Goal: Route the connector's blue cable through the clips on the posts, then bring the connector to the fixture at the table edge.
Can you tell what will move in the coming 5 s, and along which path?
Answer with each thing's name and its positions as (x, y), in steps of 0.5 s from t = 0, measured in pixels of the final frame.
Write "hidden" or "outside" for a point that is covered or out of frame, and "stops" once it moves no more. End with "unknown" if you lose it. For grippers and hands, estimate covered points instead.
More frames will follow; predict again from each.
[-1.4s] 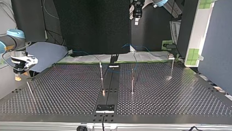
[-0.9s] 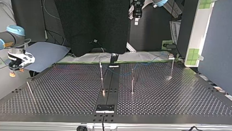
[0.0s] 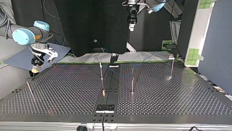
robot's left gripper: (131, 30) (130, 31) (131, 32) (134, 33) (136, 33) (134, 34) stops
robot's right gripper: (38, 69) (52, 70) (65, 65) (73, 63) (80, 60) (90, 53) (98, 52) stops

